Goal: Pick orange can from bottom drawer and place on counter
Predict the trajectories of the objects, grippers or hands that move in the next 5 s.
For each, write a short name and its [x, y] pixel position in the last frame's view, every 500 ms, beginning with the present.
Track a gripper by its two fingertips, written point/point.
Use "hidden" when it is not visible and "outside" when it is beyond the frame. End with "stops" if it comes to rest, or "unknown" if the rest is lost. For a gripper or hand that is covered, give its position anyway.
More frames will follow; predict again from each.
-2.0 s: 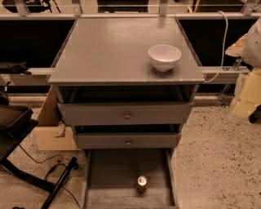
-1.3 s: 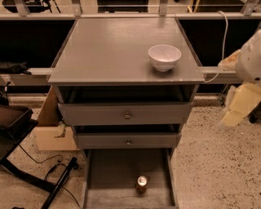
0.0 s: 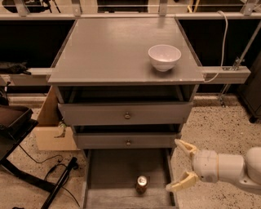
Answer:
robot gripper: [175, 141]/[166, 188] [173, 144]/[166, 191] [171, 148]/[165, 193] [165, 149]/[159, 193] [155, 152]/[153, 192] [151, 156]/[149, 194] [147, 160]/[146, 196] [143, 165]/[143, 199] [142, 167]/[141, 199] [138, 172]/[137, 191] [137, 175]/[136, 188]

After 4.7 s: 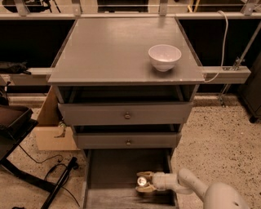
orange can: [142, 185] [143, 185] [149, 178] [159, 169] [159, 163] [145, 164] [140, 149] [140, 131] [139, 121] [136, 84] [131, 36]
robot gripper: [137, 174]/[136, 189] [137, 175]/[136, 188] [144, 168]/[142, 180] [155, 158]/[151, 170] [154, 150]/[149, 163] [137, 148]/[133, 163] [130, 131]/[126, 147] [128, 112]/[124, 128] [127, 102]/[122, 118] [125, 64]/[118, 79] [122, 13]/[114, 27]

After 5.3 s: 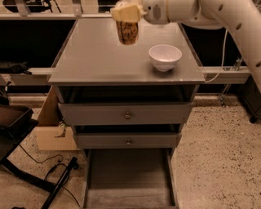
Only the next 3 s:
orange can: [127, 24] [124, 22] [124, 20] [121, 28] [119, 36] stops
robot gripper: [117, 3]/[111, 11] [117, 4]/[112, 10] [117, 3]/[113, 7] [115, 12]/[110, 17] [113, 21]/[109, 24] stops

